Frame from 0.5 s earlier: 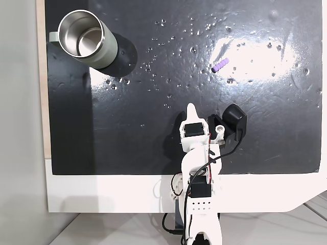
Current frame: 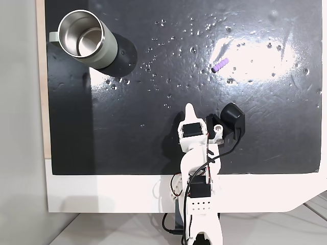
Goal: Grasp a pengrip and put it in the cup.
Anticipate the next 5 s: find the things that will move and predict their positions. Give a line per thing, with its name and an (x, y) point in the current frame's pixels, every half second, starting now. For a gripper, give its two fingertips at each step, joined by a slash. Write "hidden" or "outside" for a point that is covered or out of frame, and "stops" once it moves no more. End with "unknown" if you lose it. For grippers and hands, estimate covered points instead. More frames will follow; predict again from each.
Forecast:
gripper: (194, 104)/(194, 104) (199, 110)/(199, 110) (196, 110)/(196, 110) (184, 106)/(184, 106) (188, 103)/(188, 103) (197, 92)/(197, 92) (211, 82)/(211, 82) (224, 77)/(224, 77) (233, 68)/(228, 48) (230, 74)/(225, 56) (223, 71)/(223, 70)

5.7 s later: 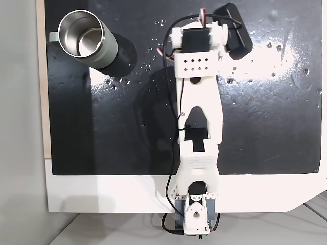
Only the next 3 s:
gripper: (188, 59)/(188, 58) (123, 49)/(123, 48) (97, 32)/(97, 32) (71, 32)/(70, 32) (73, 26)/(72, 26) (79, 21)/(68, 8) (82, 19)/outside

